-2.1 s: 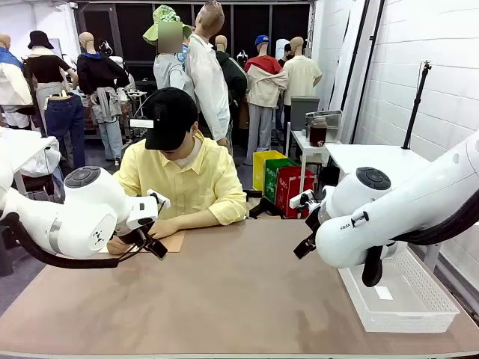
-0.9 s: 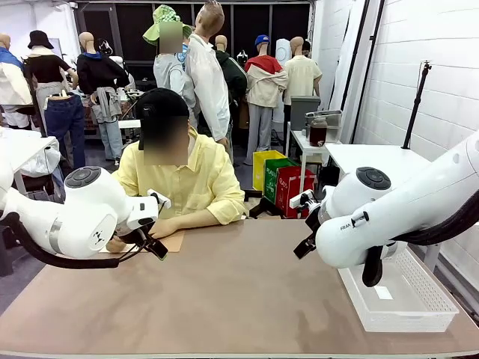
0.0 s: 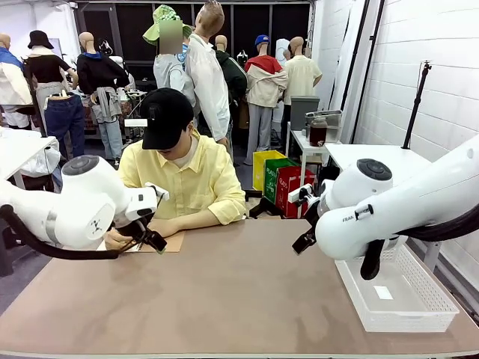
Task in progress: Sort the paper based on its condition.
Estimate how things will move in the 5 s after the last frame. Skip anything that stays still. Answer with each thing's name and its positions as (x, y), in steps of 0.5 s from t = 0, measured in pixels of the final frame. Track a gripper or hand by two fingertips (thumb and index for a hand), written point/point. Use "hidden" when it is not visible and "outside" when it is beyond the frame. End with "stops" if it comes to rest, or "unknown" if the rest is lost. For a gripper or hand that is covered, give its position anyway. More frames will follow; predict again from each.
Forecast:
orange pencil: (120, 233) (118, 230) (117, 228) (117, 227) (116, 227) (115, 227) (112, 227) (111, 227) stops
hand on the left: (132, 239)/(129, 245) (130, 238)/(129, 245) (129, 237)/(129, 245) (128, 237)/(128, 245) (127, 237)/(128, 245) (126, 237)/(126, 245) (123, 238)/(123, 245) (122, 238)/(122, 245) (121, 238)/(121, 246) stops
robot's left gripper: (169, 253)/(148, 240) (167, 229)/(143, 219) (166, 206)/(141, 195) (164, 200)/(139, 190) stops
robot's right gripper: (318, 239)/(297, 252) (317, 216)/(296, 230) (316, 200)/(297, 213) (314, 191)/(296, 205) (308, 189)/(293, 200) stops

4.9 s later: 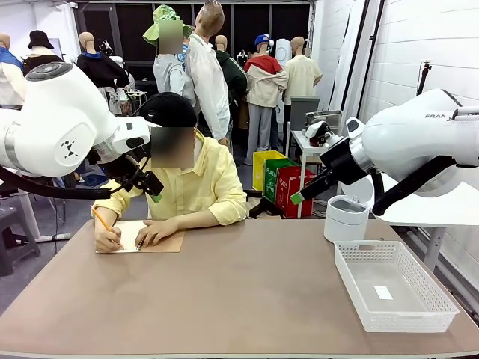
orange pencil: (108, 228) (109, 227) (108, 227) (104, 227) (99, 226) (100, 226) (100, 225) (97, 226) (96, 225) (94, 224) (101, 223)
hand on the left: (117, 239)/(119, 246) (117, 237)/(117, 245) (115, 238)/(115, 246) (112, 238)/(113, 246) (109, 238)/(109, 245) (109, 238)/(110, 246) (108, 237)/(107, 245) (105, 238)/(105, 246) (103, 238)/(103, 245) (101, 238)/(99, 245) (105, 234)/(103, 242)

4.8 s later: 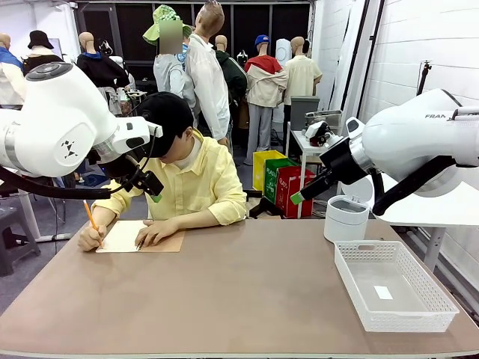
white notebook paper sheet: (124, 236) (124, 236) (124, 236) (124, 236) (125, 235) (126, 234) (128, 231) (131, 227) (140, 218) (149, 208) (147, 206)
orange pencil: (94, 224) (113, 222) (133, 219) (154, 220) (178, 234) (192, 243) stops
hand on the left: (100, 238)/(98, 245) (114, 229)/(111, 236) (128, 221)/(124, 227) (139, 216)/(134, 222) (136, 227)/(133, 236) (136, 235)/(132, 245) (138, 236)/(130, 246) (145, 231)/(135, 242) (161, 216)/(152, 227) (175, 199)/(168, 210) (171, 199)/(164, 210)
hand on the right: (144, 221)/(135, 245) (145, 219)/(141, 236) (146, 217)/(146, 227) (152, 217)/(155, 222) (173, 230)/(182, 233) (177, 236)/(184, 241) (153, 232)/(149, 245) (149, 232)/(142, 247) stops

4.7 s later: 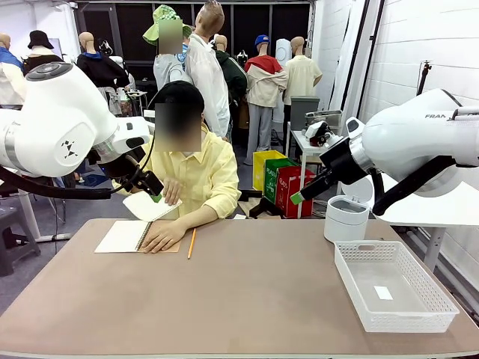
white notebook paper sheet: (152, 205) (144, 207) (136, 210) (141, 208) (156, 204) (170, 199) (189, 197) (190, 196) (179, 196) (179, 184) (199, 185)
hand on the left: (180, 194)/(173, 204) (166, 203)/(159, 213) (152, 212)/(145, 222) (153, 213)/(149, 224) (165, 209)/(165, 220) (178, 204)/(181, 216) (192, 205)/(199, 215) (174, 197)/(193, 215) (165, 198)/(179, 207) (168, 189)/(180, 195) (172, 198)/(179, 206)
hand on the right: (149, 233)/(141, 247) (149, 233)/(141, 247) (149, 233)/(141, 247) (156, 225)/(149, 238) (168, 213)/(163, 222) (180, 201)/(176, 207) (196, 197)/(192, 202) (205, 197)/(199, 202) (198, 196)/(191, 198) (200, 200)/(192, 205) (221, 198)/(212, 205)

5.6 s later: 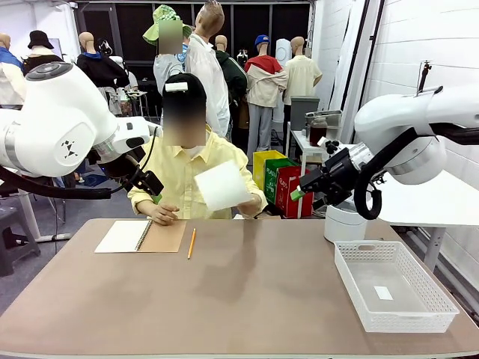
white notebook paper sheet: (223, 186) (231, 200) (238, 214) (245, 225) (249, 224) (250, 223) (252, 222) (254, 221) (258, 223) (284, 225) (335, 238)
orange pencil: (192, 243) (192, 243) (192, 243) (192, 243) (192, 243) (192, 243) (192, 243) (192, 243) (192, 243) (192, 243) (185, 237)
hand on the right: (246, 196)/(237, 205) (250, 203)/(241, 209) (253, 211)/(245, 213) (256, 217)/(249, 216) (257, 217)/(253, 217) (258, 216)/(254, 217) (259, 215)/(256, 217) (260, 215)/(257, 217) (261, 213)/(259, 216) (247, 214)/(248, 218) (182, 233)/(191, 235)
robot's right gripper: (313, 209)/(293, 199) (314, 209)/(294, 199) (312, 217)/(292, 204) (306, 233)/(288, 213) (293, 241)/(277, 217) (282, 238)/(268, 213) (275, 235)/(265, 216) (270, 230)/(267, 226) (269, 226)/(268, 226) (295, 215)/(295, 215) (339, 225)/(339, 225)

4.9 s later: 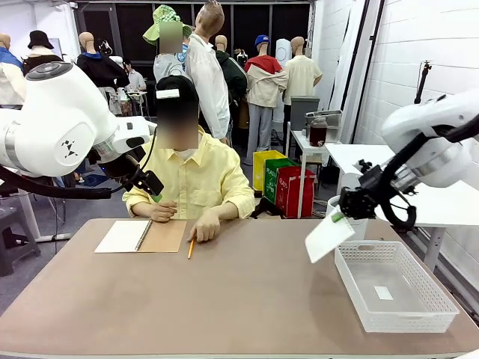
white notebook paper sheet: (329, 234) (356, 250) (365, 253) (372, 262) (374, 266) (376, 269) (378, 276) (380, 285) stops
orange pencil: (192, 243) (151, 217) (109, 218) (114, 227) (114, 228) (114, 228) (114, 228) (113, 228) (111, 227) stops
hand on the left: (177, 205)/(176, 212) (150, 215)/(147, 222) (119, 225)/(119, 234) (126, 236)/(125, 244) (125, 237)/(125, 244) (124, 237)/(124, 244) (123, 237)/(124, 245) (122, 237)/(123, 245) (121, 238)/(120, 245) stops
hand on the right: (188, 240)/(199, 241) (161, 214)/(161, 219) (146, 223)/(137, 233) (142, 222)/(135, 242) stops
robot's right gripper: (331, 221)/(331, 220) (363, 241)/(363, 241) (380, 253)/(380, 253) (388, 267)/(388, 267) (391, 273)/(391, 273) (394, 270)/(394, 270) (399, 279)/(393, 277) (417, 282)/(392, 275) (434, 274)/(397, 265) stops

